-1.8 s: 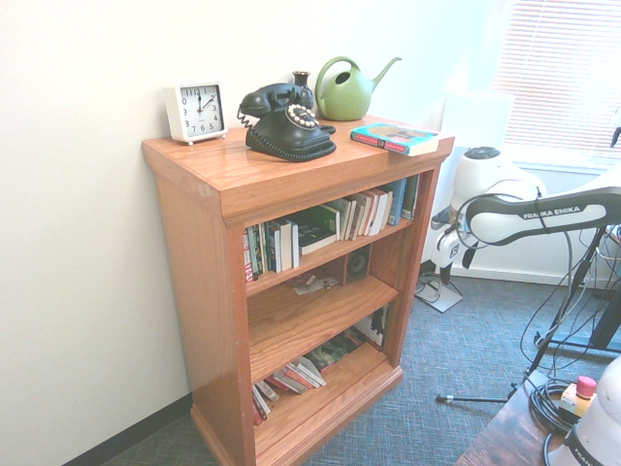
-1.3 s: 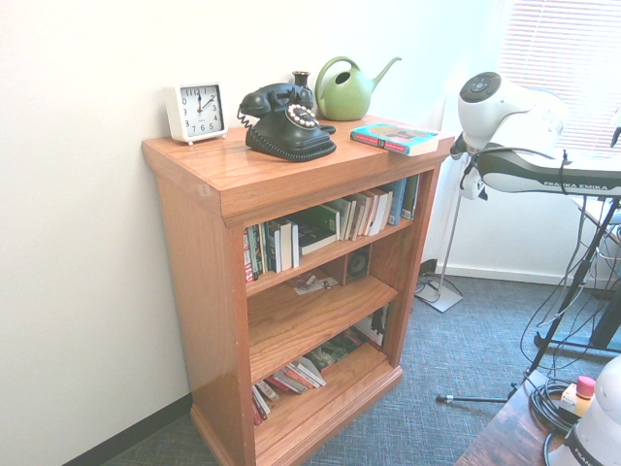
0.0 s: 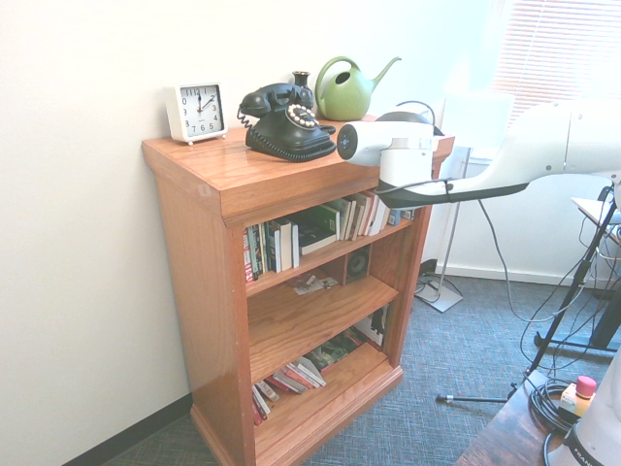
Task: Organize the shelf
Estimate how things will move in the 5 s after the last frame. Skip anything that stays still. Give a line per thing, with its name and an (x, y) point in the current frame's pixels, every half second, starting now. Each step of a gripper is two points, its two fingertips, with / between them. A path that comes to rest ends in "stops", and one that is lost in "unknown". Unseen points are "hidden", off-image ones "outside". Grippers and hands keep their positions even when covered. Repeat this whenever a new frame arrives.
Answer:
teal and red book: (395, 139) (395, 139) (395, 139) (395, 139) (396, 137) (397, 135) (401, 129) (427, 131) (439, 158) (420, 190) (389, 221)
white robot gripper: (411, 172)/(416, 145) (413, 162)/(417, 134) (410, 157)/(414, 130) (408, 149)/(410, 139) (409, 148)/(412, 138) (410, 147)/(413, 138) (414, 144)/(419, 136) (438, 151)/(444, 146) (452, 183)/(458, 179) (436, 219)/(442, 215) (407, 253)/(414, 249)

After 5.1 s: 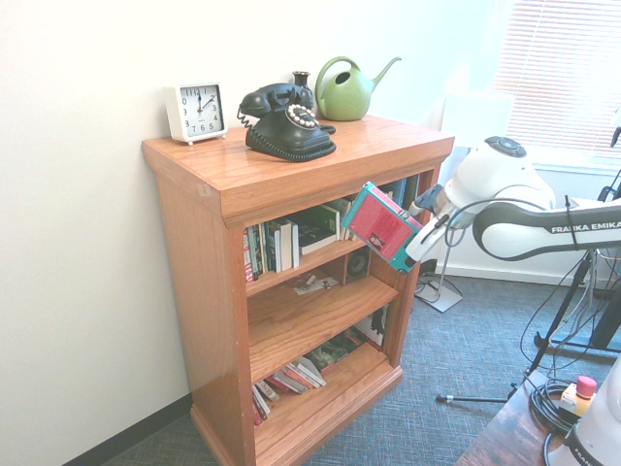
teal and red book: (383, 227) (363, 244) (347, 255) (340, 256) (336, 252) (331, 250) (324, 247) (320, 245) (315, 244) (312, 242) (310, 241)
white robot gripper: (402, 260)/(408, 256) (383, 277)/(390, 273) (368, 287)/(375, 283) (360, 287)/(367, 283) (354, 283)/(361, 279) (348, 280)/(355, 276) (342, 276)/(349, 272) (336, 273)/(343, 270) (331, 272)/(338, 268) (327, 268)/(334, 265) (323, 269)/(336, 263)

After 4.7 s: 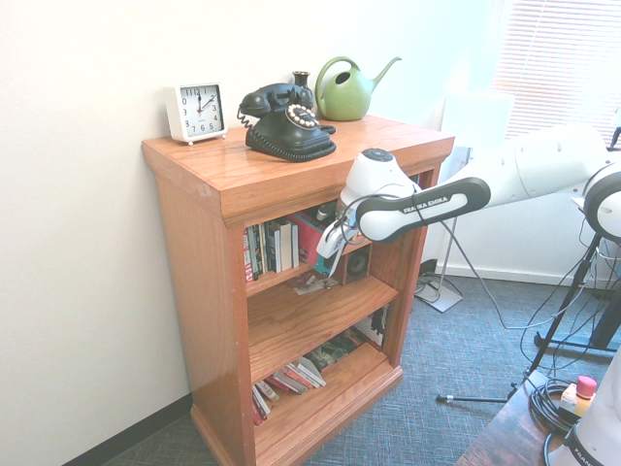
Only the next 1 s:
white robot gripper: (325, 267)/(332, 264) (321, 272)/(339, 264) (330, 275)/(353, 265)

